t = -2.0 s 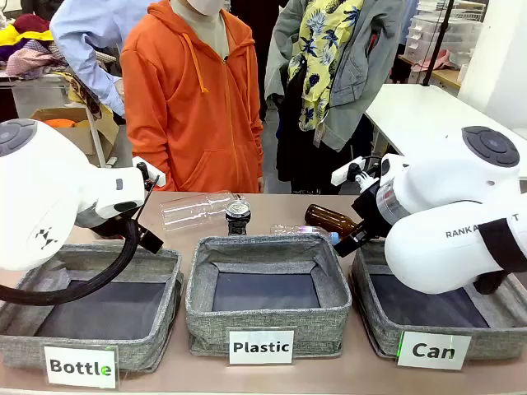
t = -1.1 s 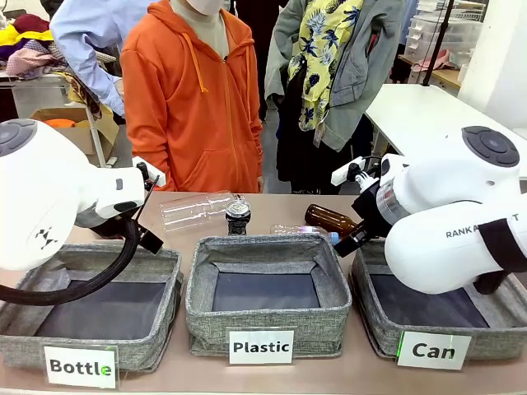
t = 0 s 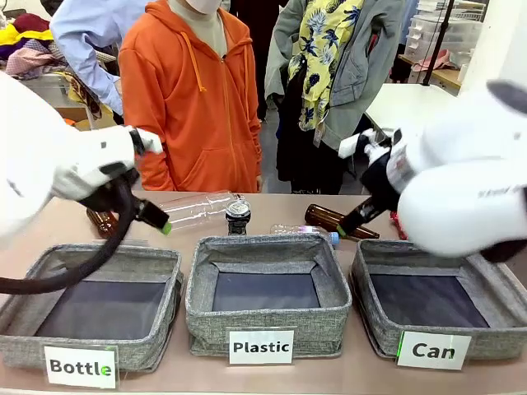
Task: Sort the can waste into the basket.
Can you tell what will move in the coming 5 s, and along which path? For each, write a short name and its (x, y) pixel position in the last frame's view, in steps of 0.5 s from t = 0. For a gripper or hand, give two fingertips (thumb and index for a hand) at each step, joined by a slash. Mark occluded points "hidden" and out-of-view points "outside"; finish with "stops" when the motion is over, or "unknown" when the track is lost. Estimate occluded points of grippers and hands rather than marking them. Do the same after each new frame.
large clear plastic bottle: (200, 211) (200, 211) (200, 211) (200, 211) (200, 211) (201, 204) (215, 169) (236, 201) (259, 251) (268, 272) (268, 272)
hand on the left: outside outside outside (212, 157)/(208, 165) (208, 185)/(198, 198) (204, 196)/(192, 208) (209, 158)/(201, 178) (223, 176)/(217, 193) (240, 210)/(233, 222) (194, 143)/(190, 150) (199, 172)/(199, 179)
robot's left gripper: (167, 230)/(136, 217) (61, 179)/(56, 185) outside outside outside stops
robot's right gripper: (370, 212)/(341, 229) (424, 186)/(403, 175) (515, 207)/(519, 175) outside outside (492, 217)/(459, 197) (506, 217)/(462, 210) (500, 217)/(456, 212) (452, 222)/(415, 219) (428, 229)/(395, 227) (422, 232)/(390, 230)

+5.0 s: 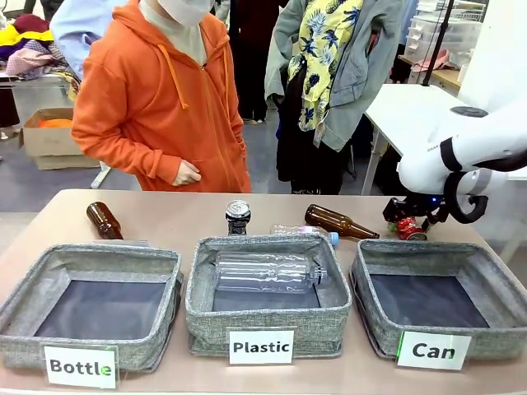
small plastic bottle with blue cap: (304, 235) (304, 235) (304, 235) (304, 235) (304, 235) (304, 237) (302, 180) (276, 218) (268, 290) (253, 302) (249, 304)
crushed red can: (408, 225) (408, 225) (410, 221) (413, 217) (437, 201) (466, 237) (469, 254) (445, 300) (433, 317) stops
hand on the left: (199, 172)/(199, 179) (207, 172)/(207, 179) (236, 174)/(234, 182) (265, 176)/(261, 184) (313, 212)/(310, 222) (316, 227)/(304, 232) (315, 167)/(305, 179) (289, 205)/(273, 221) (279, 279)/(263, 298) (263, 228)/(248, 239) (244, 190)/(237, 198)
robot's right gripper: (422, 232)/(390, 230) (413, 231)/(389, 230) (404, 232)/(394, 232) (405, 226)/(397, 225) (430, 208)/(421, 209) (459, 245)/(458, 252) (457, 264)/(460, 271) (452, 262)/(457, 278) (456, 255)/(463, 284) (455, 260)/(446, 266) (459, 243)/(457, 206)

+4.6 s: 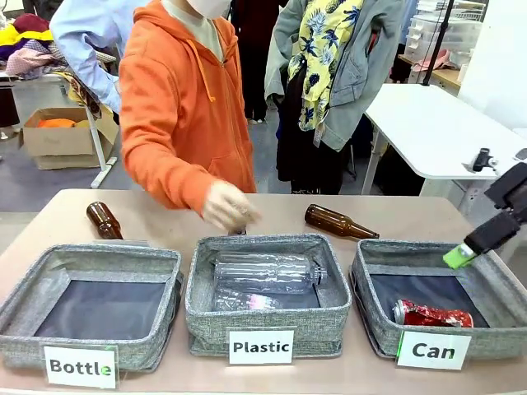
brown glass bottle: (338, 223) (338, 223) (338, 223) (338, 223) (338, 223) (339, 224) (334, 219) (289, 201) (194, 177) (132, 272) (137, 297)
hand on the left: (259, 217)/(245, 227) (240, 183)/(235, 191) (221, 149)/(225, 156) (221, 147)/(227, 155) (255, 160)/(259, 168) (319, 192)/(313, 203) (333, 208)/(328, 227) (281, 184)/(286, 211) (193, 162)/(184, 188) (144, 230)/(118, 264) (169, 235)/(131, 257)
robot's left gripper: outside outside outside outside outside (33, 121)/(47, 144) (110, 170)/(110, 165) (114, 168)/(113, 163) (78, 160)/(86, 149) outside outside
robot's right gripper: (457, 263)/(447, 260) (457, 231)/(460, 188) (450, 224)/(454, 179) stops

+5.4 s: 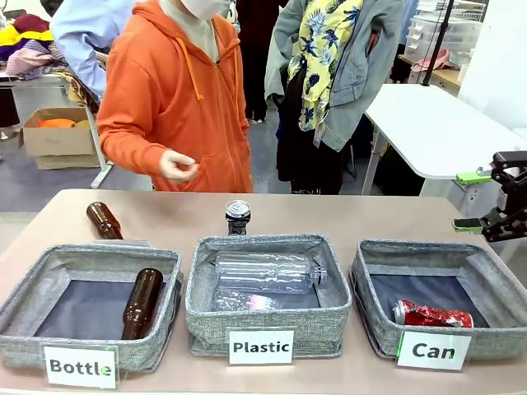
brown glass bottle: (105, 223) (105, 223) (105, 223) (105, 223) (105, 223) (111, 219) (135, 209) (107, 235) (99, 271) (104, 290) (106, 293)
hand on the left: (194, 162)/(194, 174) (221, 161)/(220, 171) (211, 171)/(208, 181) (188, 187)/(182, 198) (126, 224)/(112, 234) (130, 226)/(121, 236) (148, 207)/(138, 229) (114, 229)/(100, 252) (101, 278)/(76, 298) (134, 272)/(107, 286) (186, 216)/(171, 226)
robot's left gripper: outside (70, 171)/(73, 157) (158, 204)/(159, 186) (164, 212)/(165, 192) (151, 215)/(155, 196) outside outside (5, 184)/outside outside outside outside

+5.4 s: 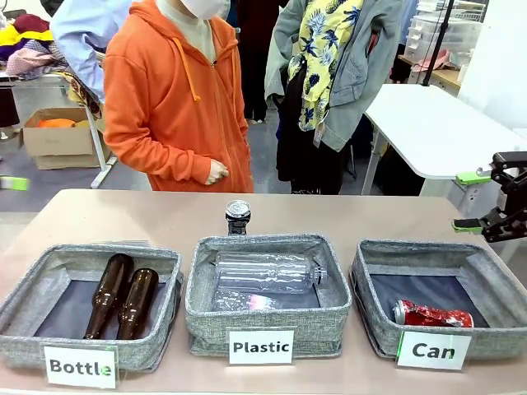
crushed black can: (238, 221) (238, 221) (238, 221) (238, 221) (238, 221) (238, 221) (238, 221) (238, 221) (239, 221) (240, 220) (227, 202)
brown glass bottle: (137, 307) (137, 307) (137, 307) (137, 307) (137, 307) (137, 307) (134, 307) (122, 307) (113, 307) (111, 307) (119, 307)
brown glass bottle: (109, 295) (109, 295) (109, 295) (109, 295) (109, 295) (109, 295) (107, 295) (97, 295) (88, 295) (86, 295) (93, 295)
robot's left gripper: (38, 186)/(21, 179) (166, 193)/(157, 179) (205, 208)/(198, 193) (208, 211)/(203, 194) (207, 217)/(209, 197) (220, 225)/(223, 205) (231, 228)/(233, 209) (240, 231)/(243, 211) (251, 228)/(252, 220) (252, 226)/(253, 222) (240, 204)/(241, 195)

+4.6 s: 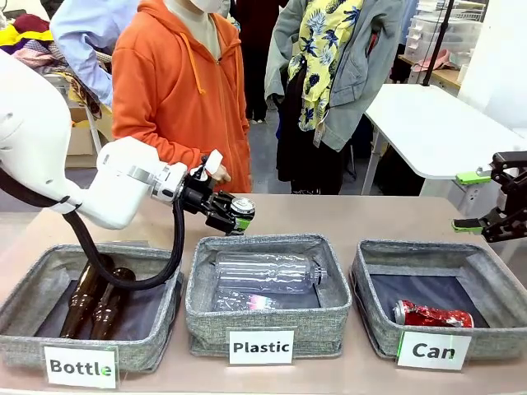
crushed black can: (240, 220) (216, 201) (182, 196) (225, 192) (383, 198) (432, 247) (433, 243) (434, 262) (433, 282) stops
brown glass bottle: (111, 307) (121, 307) (132, 307) (136, 307) (133, 307) (133, 307) hidden hidden hidden (134, 307) (134, 307)
brown glass bottle: (86, 295) (96, 295) (107, 295) (108, 295) (108, 295) (108, 295) hidden hidden hidden (108, 295) (108, 295)
robot's left gripper: (252, 228)/(253, 220) (230, 192)/(231, 184) (189, 203)/(194, 193) (213, 200)/(218, 190) (417, 206)/(421, 192) (453, 269)/(455, 257) (450, 259)/(451, 247) (449, 260)/(451, 239) (444, 257)/(447, 231) (410, 202)/(409, 181) (309, 160)/(300, 157)
robot's right gripper: (453, 225)/(457, 180) (453, 225)/(457, 180) (453, 225)/(458, 180) (458, 224)/(461, 179) outside outside outside outside outside outside (472, 222)/(463, 189)

